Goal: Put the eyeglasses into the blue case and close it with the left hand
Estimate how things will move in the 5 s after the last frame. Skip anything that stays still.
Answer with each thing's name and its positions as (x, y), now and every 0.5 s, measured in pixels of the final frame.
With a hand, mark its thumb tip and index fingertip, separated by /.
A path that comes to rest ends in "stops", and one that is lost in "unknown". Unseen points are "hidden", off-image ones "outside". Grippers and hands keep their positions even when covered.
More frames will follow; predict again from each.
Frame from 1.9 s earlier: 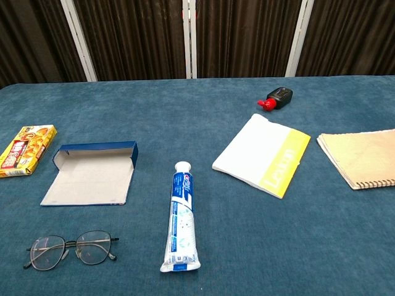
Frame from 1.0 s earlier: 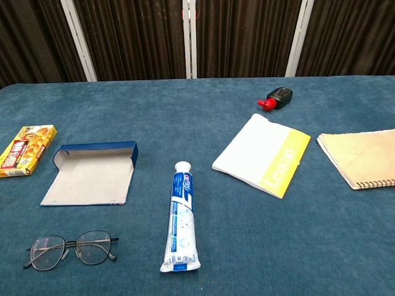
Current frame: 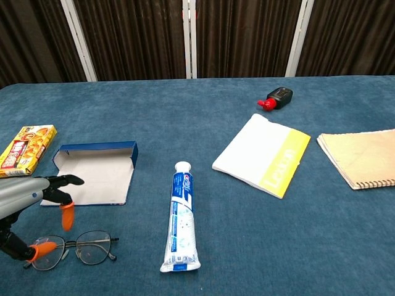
thin-framed eyeglasses: (71, 250) (71, 250) (71, 250) (71, 245) (74, 217) (86, 174) (91, 162) (93, 163) (93, 163) (93, 164) (99, 158)
left robot hand: (56, 245)/(67, 230) (63, 247)/(74, 235) (67, 250)/(75, 241) (67, 242)/(71, 237) (68, 213)/(71, 211) (81, 170)/(84, 168) (88, 159)/(90, 156) (89, 159)/(93, 154) (85, 162)/(98, 139) (83, 170)/(102, 116) (91, 163)/(109, 114)

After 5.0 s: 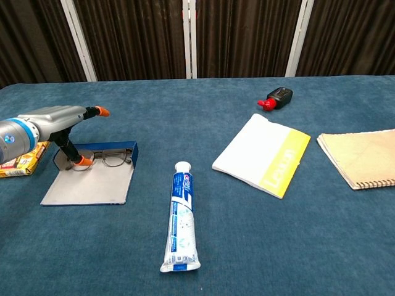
thin-framed eyeglasses: (99, 158) (99, 157) (99, 157) (99, 157) (99, 157) (99, 157) (99, 157) (99, 157) (99, 157) (101, 150) (102, 148)
blue glasses case: (91, 173) (91, 173) (91, 173) (91, 173) (91, 173) (91, 173) (91, 173) (92, 172) (92, 172) (96, 159) (98, 153)
left robot hand: (91, 163)/(109, 114) (90, 153)/(109, 104) (62, 176)/(93, 120) (49, 199)/(82, 148) (67, 206)/(91, 167) (81, 205)/(102, 168) (86, 206)/(105, 171) (87, 207)/(106, 173) (87, 206)/(106, 173) (88, 185)/(104, 165) (91, 173)/(102, 156)

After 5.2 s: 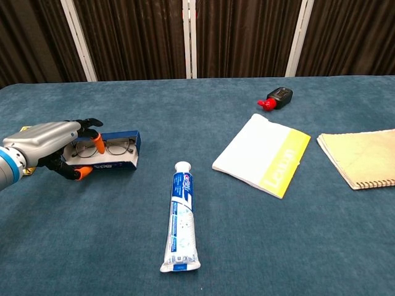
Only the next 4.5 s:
thin-framed eyeglasses: (102, 147) (102, 152) (93, 169) (77, 187) (85, 187) hidden hidden hidden hidden hidden
blue glasses case: (99, 151) (97, 155) (85, 171) (72, 187) (84, 185) (86, 182) (87, 179) (87, 179) (86, 180) (83, 183)
left robot hand: (92, 168)/(102, 153) (88, 172)/(88, 168) (61, 177)/(62, 172) (50, 184)/(52, 179) (71, 177)/(74, 171) (78, 171)/(88, 143) (79, 169)/(98, 116) (68, 185)/(97, 134) (80, 192)/(103, 160) (74, 194)/(99, 149)

